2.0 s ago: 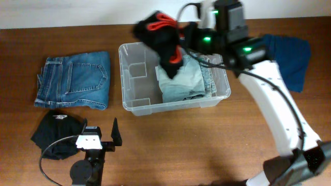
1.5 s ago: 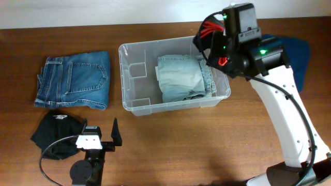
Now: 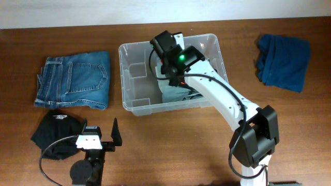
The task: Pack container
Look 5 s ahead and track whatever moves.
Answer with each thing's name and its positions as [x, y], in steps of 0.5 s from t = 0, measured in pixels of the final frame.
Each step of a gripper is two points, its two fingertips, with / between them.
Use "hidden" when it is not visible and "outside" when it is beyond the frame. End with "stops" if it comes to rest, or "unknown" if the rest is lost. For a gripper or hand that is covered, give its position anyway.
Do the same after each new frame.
robot's right gripper: [174, 62]/[183, 60] [163, 65]/[187, 58] [187, 58]/[187, 58] [193, 73]/[194, 73] [189, 49]/[189, 49] [181, 70]/[181, 70] [181, 80]/[184, 79] [189, 72]/[189, 72] [196, 83]/[196, 82] [200, 97]/[200, 97] [195, 101]/[195, 101]

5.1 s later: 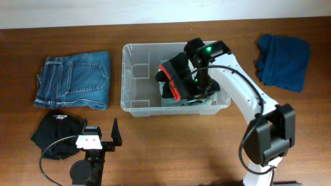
dark blue garment: [283, 63] [283, 63] [283, 63] [283, 63] [282, 63] [278, 68] [270, 83] [270, 84] [271, 84] [273, 85] [251, 65]
robot's right gripper: [195, 96]/[195, 96] [256, 35]/[281, 42] [303, 37]/[326, 50] [282, 32]/[305, 38] [271, 44]/[292, 51] [268, 61]/[286, 67] [261, 78]/[280, 85] [260, 78]/[279, 85] [266, 81]/[276, 84] [271, 81]/[272, 81] [258, 54]/[259, 54]

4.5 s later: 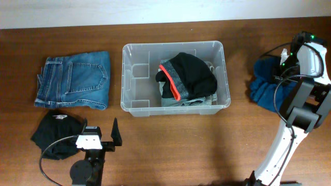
dark blue garment: [273, 85] [251, 65] [226, 52] [187, 65] [147, 79] [147, 80] [147, 80] [147, 79] [147, 79] [149, 80] [151, 80]
robot's right gripper: [271, 81]/[272, 81] [258, 54]/[259, 54] [212, 48]/[213, 48] [149, 63]/[150, 63] [147, 73]/[148, 73] [147, 77]/[148, 77] [141, 78]/[155, 76] [137, 64]/[151, 61] [145, 65]/[145, 65] [142, 77]/[142, 77] [143, 82]/[143, 82]

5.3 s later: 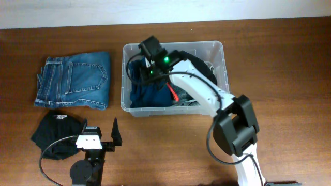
robot's right gripper: [145, 75]/[146, 75] [157, 74]/[158, 74] [151, 96]/[152, 95] [149, 102]/[150, 102] [143, 65]/[144, 65] [148, 63]/[149, 63] [152, 74]/[153, 73] [157, 69]/[157, 69] [158, 86]/[158, 86] [163, 87]/[163, 87] [228, 25]/[232, 25]

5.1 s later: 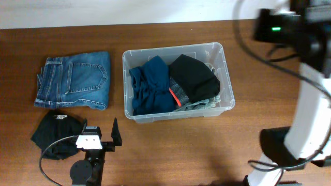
robot's left gripper: [86, 121]/[114, 119] [86, 121]/[114, 119] [86, 121]/[114, 119] [86, 121]/[114, 119] [93, 122]/[121, 124] [64, 131]/[98, 127] [74, 116]/[104, 114] [47, 127]/[75, 113] [40, 143]/[61, 122] [49, 147]/[68, 126] [50, 132]/[72, 116]
robot's right gripper: [253, 19]/[264, 21] [328, 24]/outside outside stops

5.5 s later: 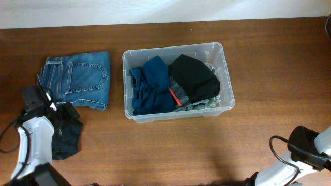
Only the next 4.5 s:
black garment with white logo: [58, 135] [57, 135] [56, 134] [62, 131] [64, 100] [110, 70] [129, 76] [149, 82] [168, 89] [162, 91]
robot's left gripper: [48, 130]/[71, 115] [56, 136]/[78, 122] [60, 132]/[65, 130] [68, 128]/[72, 125] [68, 97]/[73, 94] [113, 58]/[120, 58] [152, 62]/[158, 64] [157, 79]/[162, 81] [160, 89]/[171, 95] [151, 68]/[176, 78]

